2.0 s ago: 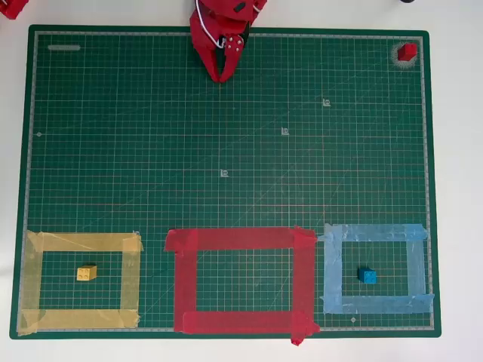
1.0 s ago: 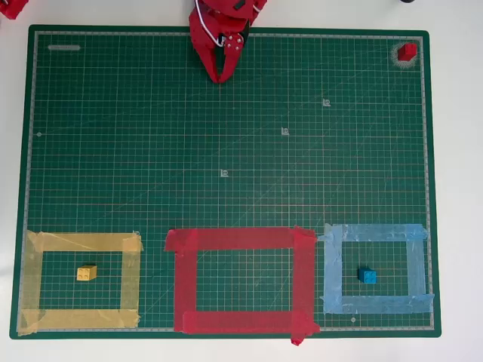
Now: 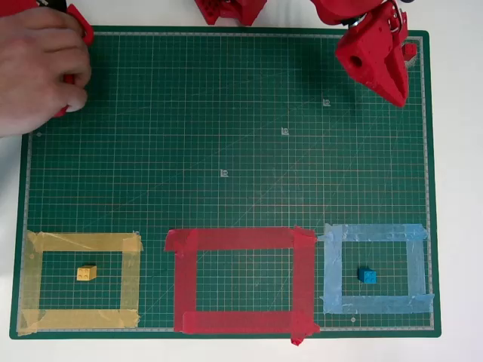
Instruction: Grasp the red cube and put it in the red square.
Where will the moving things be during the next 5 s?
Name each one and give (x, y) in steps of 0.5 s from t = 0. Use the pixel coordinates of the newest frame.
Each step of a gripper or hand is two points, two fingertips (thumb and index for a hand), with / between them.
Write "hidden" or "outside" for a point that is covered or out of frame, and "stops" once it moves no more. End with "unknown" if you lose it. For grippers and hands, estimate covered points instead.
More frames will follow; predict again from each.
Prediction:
human hand: (44, 21)/(81, 32) (55, 11)/(96, 11) (64, 9)/(104, 2) (91, 13)/(123, 2) (104, 17)/(138, 3) (103, 16)/(137, 2) (101, 22)/(134, 4) (107, 27)/(141, 6) (114, 27)/(147, 6) stops
gripper: (404, 104)/(404, 104) (445, 45)/(445, 45) (425, 30)/(429, 21) (410, 43)/(415, 28) (425, 54)/(430, 39) (427, 43)/(431, 28) (416, 46)/(420, 31) (413, 54)/(418, 40) (416, 57)/(420, 43) stops

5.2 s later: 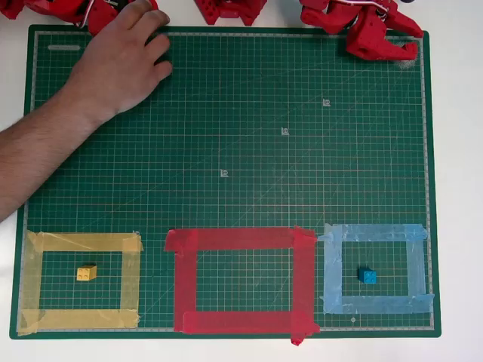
red cube: (408, 51) (408, 51) (408, 50) (399, 87) (387, 134) (376, 181) (260, 245) (234, 265) (236, 267) (238, 269) (240, 270)
gripper: (420, 53)/(424, 39) (421, 53)/(425, 39) (414, 55)/(418, 42) (413, 57)/(417, 43) (415, 59)/(417, 53) (411, 157)/(417, 152) (239, 259)/(247, 259) (226, 269)/(233, 269) (243, 274)/(250, 274) (243, 275)/(250, 274) (237, 276)/(244, 276)

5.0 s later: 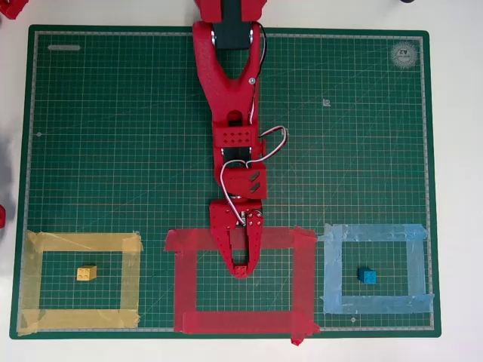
gripper: (237, 276)/(244, 276) (237, 276)/(246, 276) (237, 276)/(251, 276) (254, 203)/(259, 202) (248, 133)/(248, 133) (236, 111)/(236, 111) (227, 92)/(227, 92) (226, 85)/(226, 85) (226, 85)/(226, 85) (219, 85)/(219, 85) (219, 85)/(219, 85)

